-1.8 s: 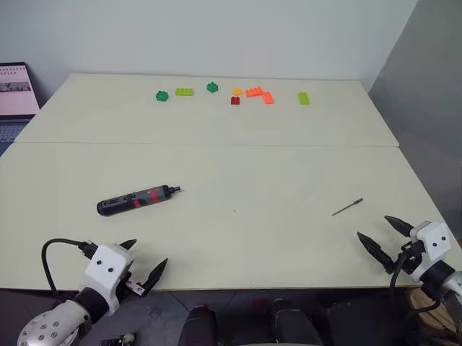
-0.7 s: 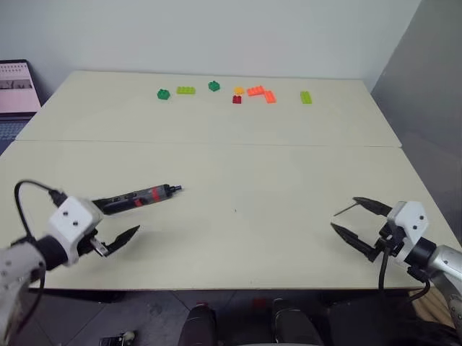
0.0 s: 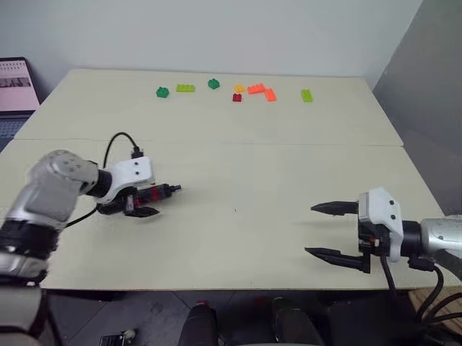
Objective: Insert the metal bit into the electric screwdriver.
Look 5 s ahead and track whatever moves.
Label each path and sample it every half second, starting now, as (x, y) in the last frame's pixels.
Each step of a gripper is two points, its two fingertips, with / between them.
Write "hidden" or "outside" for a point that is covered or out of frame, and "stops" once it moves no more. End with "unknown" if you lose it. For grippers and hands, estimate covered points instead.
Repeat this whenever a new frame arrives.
black and red electric screwdriver: (137, 200) (137, 200) (138, 199) (138, 198) (139, 197) (139, 197) (145, 195) (209, 169) (248, 133) (237, 140) (226, 147)
left gripper: (149, 184)/(160, 212) (149, 187)/(157, 206) (154, 186)/(161, 203) (159, 186)/(165, 200) (162, 186)/(168, 198) (163, 187)/(169, 199) (170, 184)/(176, 197) (229, 147)/(235, 163) (258, 102)/(270, 114) (240, 112)/(254, 121) (222, 121)/(237, 128)
right gripper: (310, 208)/(304, 249) (297, 212)/(290, 251) (294, 211)/(287, 250) (292, 210)/(284, 249) (290, 203)/(282, 243) (291, 196)/(283, 238) (293, 189)/(285, 231) (308, 177)/(296, 218) (329, 143)/(309, 179) (326, 146)/(306, 181) (323, 150)/(304, 183)

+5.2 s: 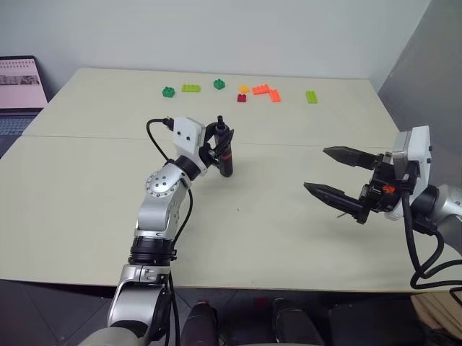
black and red electric screwdriver: (224, 149) (250, 149) (255, 161) (252, 162) (256, 162) (256, 162) (254, 162) (251, 160) (248, 154) (248, 148) (245, 150)
thin metal bit: (348, 207) (348, 207) (348, 207) (348, 207) (348, 207) (348, 207) (348, 207) (341, 191) (323, 150) (304, 100) (292, 74)
left gripper: (219, 123)/(234, 129) (248, 120)/(265, 130) (256, 133)/(271, 143) (252, 135)/(266, 143) (256, 135)/(271, 143) (256, 135)/(271, 144) (253, 136)/(268, 144) (250, 134)/(266, 142) (245, 128)/(262, 134) (245, 122)/(262, 128) (241, 127)/(258, 132)
right gripper: (323, 150)/(304, 183) (326, 151)/(306, 185) (325, 155)/(306, 189) (331, 160)/(315, 194) (354, 185)/(364, 218) (350, 192)/(367, 219) (349, 197)/(360, 215) (342, 188)/(344, 193) (323, 152)/(324, 156) (302, 107)/(301, 110) (289, 81)/(287, 84)

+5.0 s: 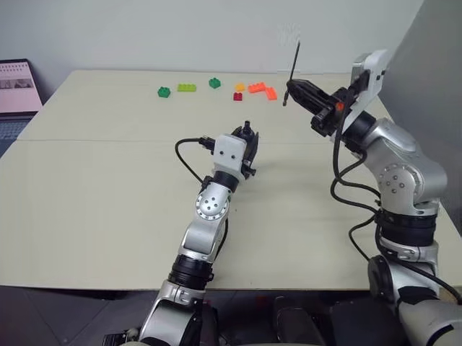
black and red electric screwdriver: (245, 150) (250, 152) (256, 157) stops
thin metal bit: (292, 74) (280, 70) (271, 82) (266, 93) (265, 96) (265, 96) (264, 96) (266, 97) (268, 100) (267, 101) (265, 104)
left gripper: (241, 127)/(258, 132) (245, 127)/(263, 131) (255, 131)/(272, 139) stops
right gripper: (289, 81)/(287, 84) (276, 79)/(274, 81) (268, 90)/(266, 93) (264, 101)/(263, 103) (263, 103)/(262, 106) (263, 103)/(262, 106) (263, 103)/(261, 106) (264, 104)/(262, 107) (265, 106)/(263, 108) (266, 107)/(263, 109) (264, 109)/(262, 112)

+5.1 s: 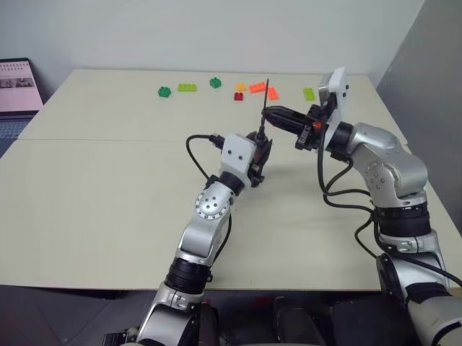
thin metal bit: (265, 105) (262, 100) (269, 102) (269, 102) (268, 101) (268, 100) (268, 99) (269, 99) (268, 97) (268, 95) (268, 93)

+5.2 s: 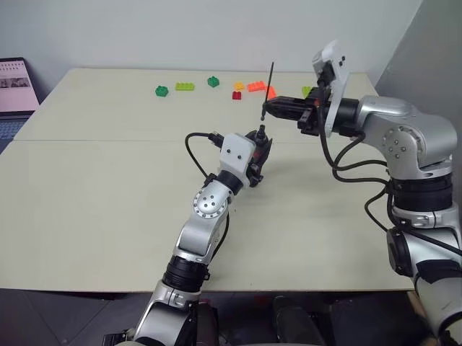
thin metal bit: (268, 92) (269, 94) (268, 98) (267, 99) (267, 99) (265, 101) (265, 102) (264, 103) (265, 105) stops
right gripper: (265, 104)/(263, 107) (267, 105)/(265, 108) (267, 109)/(264, 112) (266, 110)/(263, 113) (265, 110)/(263, 113) (264, 110)/(262, 113) (263, 111)/(262, 114) (263, 112)/(261, 115) (264, 113)/(261, 117) (265, 115)/(261, 121) (266, 110)/(260, 118)

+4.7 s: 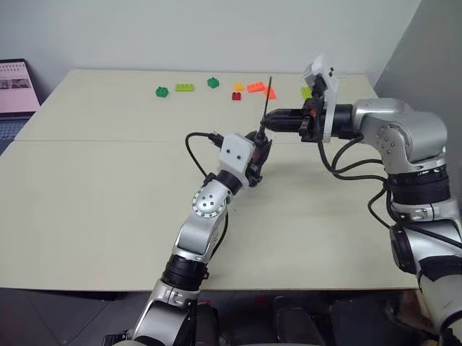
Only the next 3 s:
black and red electric screwdriver: (256, 156) (256, 156) (256, 156) (250, 137) (240, 150) (243, 174) (248, 178)
thin metal bit: (266, 106) (266, 108) (267, 108) (268, 92) (288, 141) (296, 181) (298, 190)
left gripper: (255, 131)/(272, 139) (255, 131)/(272, 139) (255, 130)/(273, 138) (252, 113)/(268, 124) (259, 139)/(262, 153) (264, 170)/(261, 183) (267, 167)/(265, 199)
right gripper: (265, 116)/(261, 122) (267, 106)/(259, 116) (272, 104)/(264, 118) (305, 121)/(293, 146) (336, 149)/(325, 182) (344, 167)/(332, 200) (342, 176)/(332, 207)

